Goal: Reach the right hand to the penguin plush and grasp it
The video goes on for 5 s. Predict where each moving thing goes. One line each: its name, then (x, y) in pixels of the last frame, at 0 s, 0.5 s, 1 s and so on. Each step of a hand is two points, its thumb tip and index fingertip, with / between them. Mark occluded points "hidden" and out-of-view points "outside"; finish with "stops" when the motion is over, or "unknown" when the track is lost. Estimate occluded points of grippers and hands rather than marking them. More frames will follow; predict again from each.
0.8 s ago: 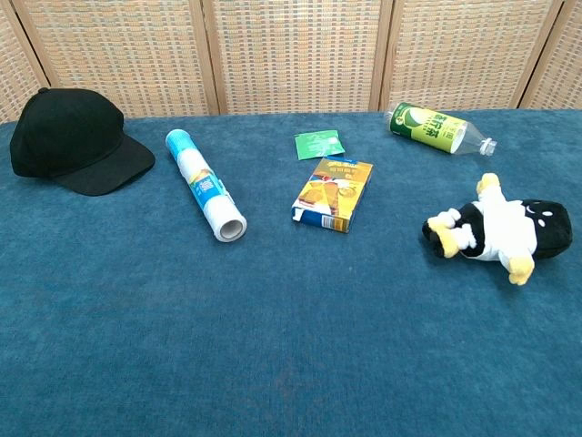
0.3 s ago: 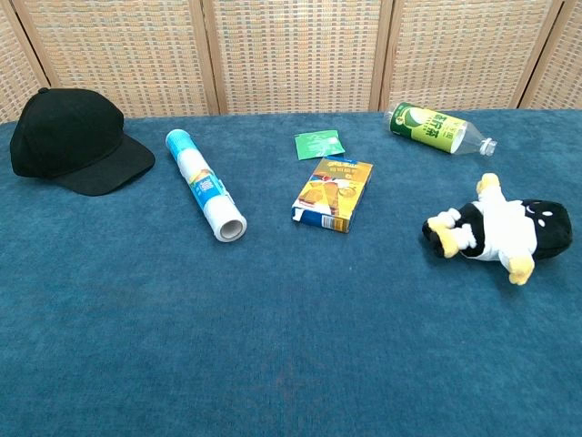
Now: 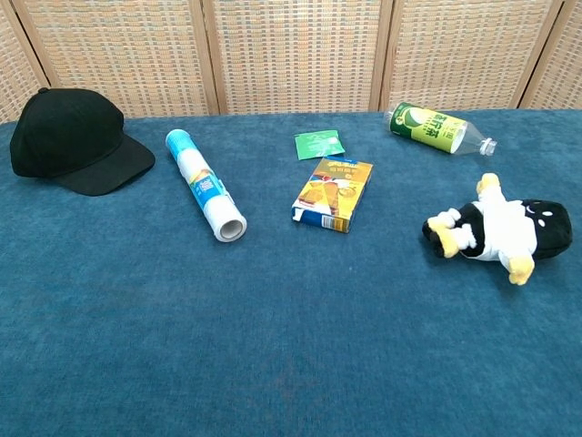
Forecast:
right robot hand: outside outside outside outside (580, 220)/(568, 170) (573, 244)/(537, 198) (557, 261)/(514, 219) (547, 274)/(504, 236) (543, 277)/(501, 241) (538, 280)/(499, 244) (530, 281)/(500, 250)

